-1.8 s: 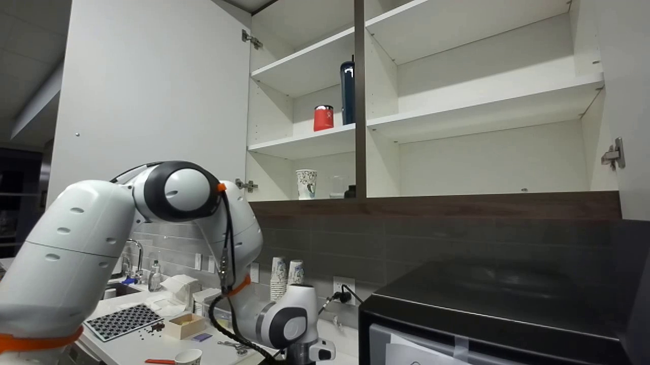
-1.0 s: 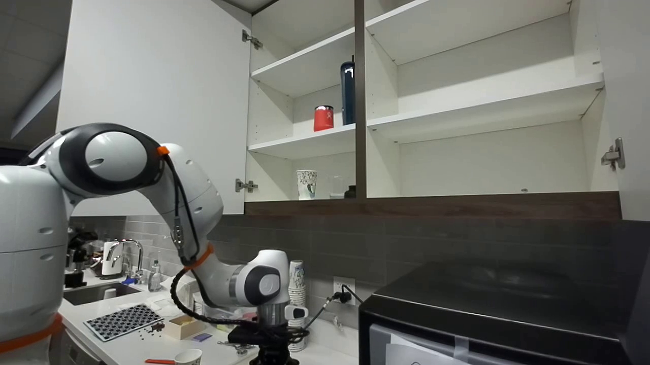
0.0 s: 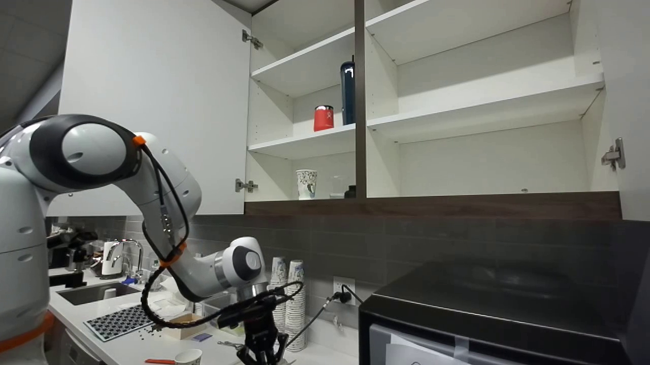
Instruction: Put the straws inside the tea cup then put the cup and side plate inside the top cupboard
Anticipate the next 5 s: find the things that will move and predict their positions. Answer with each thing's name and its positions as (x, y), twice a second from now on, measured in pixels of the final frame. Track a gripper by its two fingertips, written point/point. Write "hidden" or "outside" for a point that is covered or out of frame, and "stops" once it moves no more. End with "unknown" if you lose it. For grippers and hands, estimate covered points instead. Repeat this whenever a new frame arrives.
thin straws: (288, 364) (276, 361) (276, 358) (281, 354) (284, 350) (288, 348) (294, 353) (299, 359) stops
gripper: outside outside (274, 360)/(270, 363) (281, 351)/(277, 354) (283, 345)/(280, 349) (288, 340)/(286, 344) (292, 338)/(289, 341) (293, 338)/(290, 344) (293, 326)/(282, 345) (284, 327)/(260, 350) (269, 338)/(237, 358)

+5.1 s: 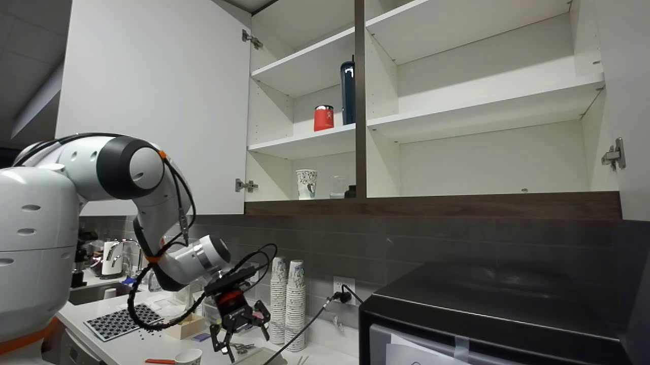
gripper: (268, 338)/(237, 359) (267, 354)/outside outside outside outside outside outside outside outside outside outside

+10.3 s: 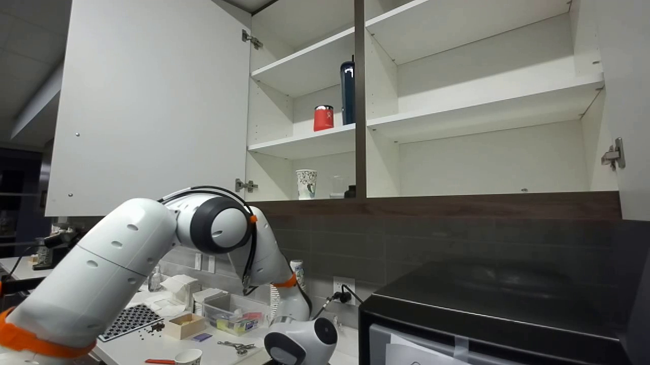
patterned tea cup: hidden hidden hidden (238, 362) (226, 336) (227, 332) (234, 311) (235, 282) (233, 268) (232, 254) (231, 239)
white side plate: hidden hidden hidden hidden (222, 355) (223, 351) (229, 328) (231, 297) (229, 283) (229, 268) (230, 254)
gripper: outside outside outside outside (240, 361)/(239, 360) (240, 361)/(239, 361) (247, 335)/(246, 335) (248, 305)/(247, 304) (246, 287)/(246, 287) (250, 285)/(249, 284) (243, 261)/(243, 260)

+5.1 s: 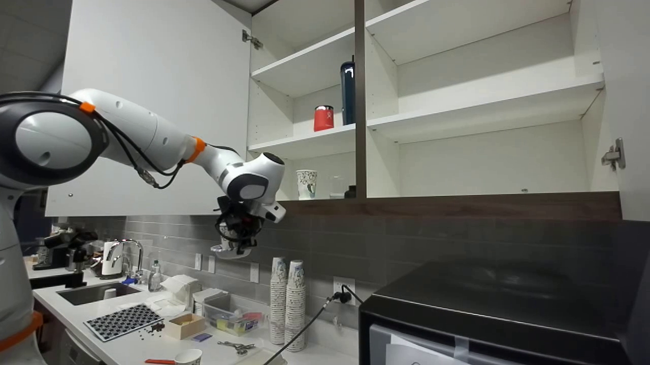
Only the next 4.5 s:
patterned tea cup: (231, 235) (229, 228) (230, 209) (235, 189) (240, 187) (245, 185) (250, 184) (255, 182) (261, 182) (266, 183)
white side plate: (231, 250) (229, 243) (230, 224) (235, 203) (240, 201) (245, 198) (250, 195) (256, 193) (263, 193) (270, 194)
gripper: (240, 255)/(240, 254) (239, 250)/(238, 250) (238, 227)/(237, 226) (242, 206)/(242, 206) (243, 206)/(243, 206) (253, 198)/(253, 198) (257, 197)/(257, 197) (261, 196)/(260, 196) (268, 196)/(268, 196) (275, 196)/(275, 195)

